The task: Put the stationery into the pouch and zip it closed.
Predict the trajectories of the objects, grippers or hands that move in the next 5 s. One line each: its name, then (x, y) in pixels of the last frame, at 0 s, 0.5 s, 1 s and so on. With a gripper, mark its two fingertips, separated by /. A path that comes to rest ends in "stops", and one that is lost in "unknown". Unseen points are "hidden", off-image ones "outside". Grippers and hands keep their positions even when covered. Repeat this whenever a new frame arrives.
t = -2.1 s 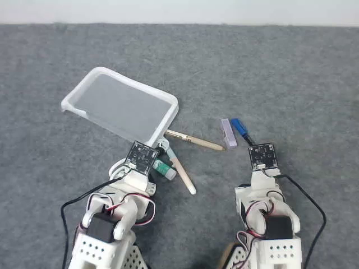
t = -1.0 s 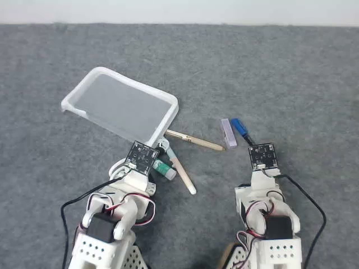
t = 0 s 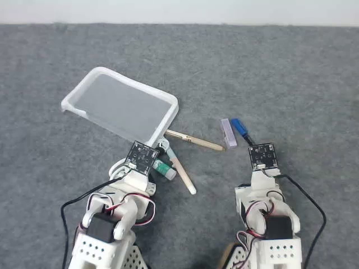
left gripper: (139, 171)/(144, 173) (139, 171)/(144, 173) (139, 171)/(144, 173) (139, 171)/(144, 173) (120, 164)/(124, 165) (95, 157)/(100, 157) stops
right gripper: (246, 184)/(251, 184) (246, 184)/(251, 184) (246, 184)/(251, 184) (246, 184)/(251, 184) (246, 174)/(251, 173) (234, 152)/(241, 151) (196, 144)/(210, 141) (162, 145)/(183, 144) (147, 155)/(162, 152) (150, 155)/(155, 153) (160, 148)/(165, 145)

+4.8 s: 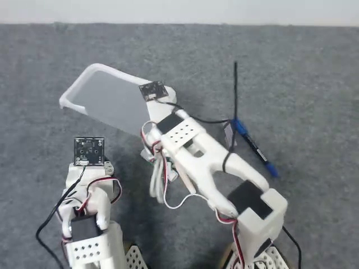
translucent white mesh zipper pouch: (118, 102) (123, 104) (127, 105) (129, 105) (131, 106) (133, 108) (136, 112) (135, 113) (123, 105) (134, 96) (130, 100)
left gripper: (100, 157)/(104, 157) (95, 158)/(99, 158) (91, 158)/(95, 158) (94, 155)/(103, 155) (106, 144)/(141, 148) (115, 138)/(160, 146) (123, 137)/(167, 149) (116, 136)/(161, 140) (103, 136)/(142, 133) (103, 136)/(142, 136) (108, 137)/(148, 146)
right gripper: (157, 149)/(162, 147) (165, 146)/(170, 143) (171, 143)/(175, 139) (169, 142)/(173, 139) (167, 143)/(172, 140) (165, 143)/(170, 140) (163, 143)/(168, 140) (161, 145)/(165, 141) (159, 150)/(163, 147) (158, 155)/(162, 152) (152, 160)/(156, 157)

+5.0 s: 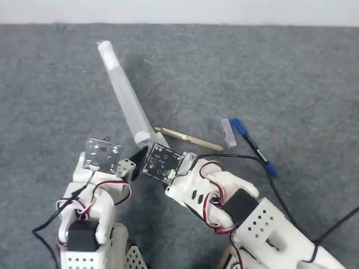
translucent white mesh zipper pouch: (130, 100) (127, 101) (126, 101) (127, 101) (120, 107) (117, 114) (120, 118) (132, 120) (137, 125) (134, 133) (133, 134)
left gripper: (108, 137)/(148, 146) (107, 137)/(145, 144) (112, 137)/(130, 141) (111, 139)/(117, 140) (99, 143)/(104, 143) (87, 146)/(92, 147) (93, 149)/(97, 149) (111, 152)/(116, 151) (112, 154)/(116, 154) (100, 156)/(104, 156) (97, 157)/(102, 157)
right gripper: (152, 160)/(156, 157) (152, 161)/(156, 158) (151, 164)/(155, 160) (153, 162)/(157, 158) (160, 160)/(163, 155) (172, 155)/(176, 150) (180, 152)/(184, 148) (190, 157)/(194, 152) (194, 161)/(202, 152) (191, 163)/(205, 146) (201, 152)/(221, 135)

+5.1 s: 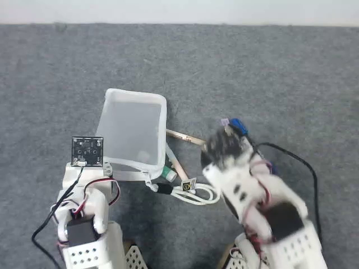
translucent white mesh zipper pouch: (133, 134) (133, 134) (133, 134) (133, 134) (133, 134) (129, 134) (119, 136) (128, 132) (129, 125) (130, 118) (131, 113)
purple eraser: (228, 133) hidden hidden (228, 133) (227, 136) (225, 144) stops
left gripper: (97, 157)/(102, 157) (97, 157)/(102, 157) (97, 157)/(102, 157) (97, 157)/(102, 157) (97, 157)/(102, 157) (92, 153)/(97, 153) (78, 139)/(83, 139) (85, 125)/(89, 124) (87, 119)/(91, 117) (89, 112)/(93, 110) (90, 109)/(94, 106)
right gripper: (204, 149)/(224, 132) (224, 136)/(247, 128) (219, 134)/(241, 124) (219, 136)/(238, 126) (217, 137)/(233, 127) (217, 141)/(228, 134) stops

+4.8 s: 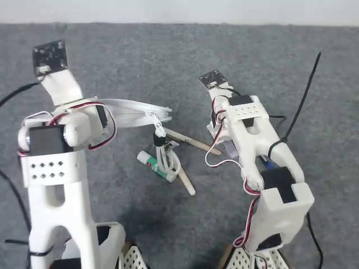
purple eraser: (228, 144) (227, 145) hidden hidden hidden hidden (144, 98) (134, 98) (128, 101) (128, 106) (127, 110)
right gripper: (220, 140)/(230, 134) (219, 141)/(229, 135) (218, 141)/(228, 135) (217, 139)/(227, 133) (203, 131)/(215, 126) (172, 116)/(186, 109) (141, 101)/(157, 92) (125, 99)/(140, 89) (126, 102)/(141, 90) (136, 106)/(152, 91) (145, 110)/(163, 92)

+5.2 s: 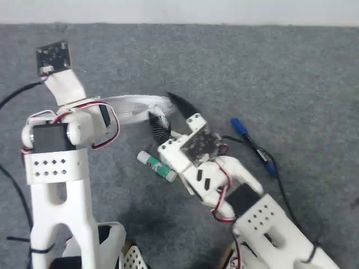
translucent white mesh zipper pouch: (134, 109) (127, 109) (126, 109) stops
purple eraser: (127, 112) (121, 112) (120, 112) stops
blue and black marker: (255, 148) hidden hidden (255, 148) (254, 151) (250, 156) (247, 155) (238, 153) (231, 157) (217, 166) (211, 164)
left gripper: (93, 108)/(96, 105) (87, 106)/(90, 103) stops
right gripper: (149, 112)/(168, 92) (198, 106)/(222, 96) (224, 122)/(248, 115) (234, 138)/(256, 130) (236, 144)/(254, 137) (240, 146)/(248, 141) (237, 145)/(244, 141) (227, 140)/(234, 136) (218, 140)/(226, 136) (200, 143)/(208, 139) (192, 135)/(201, 128)

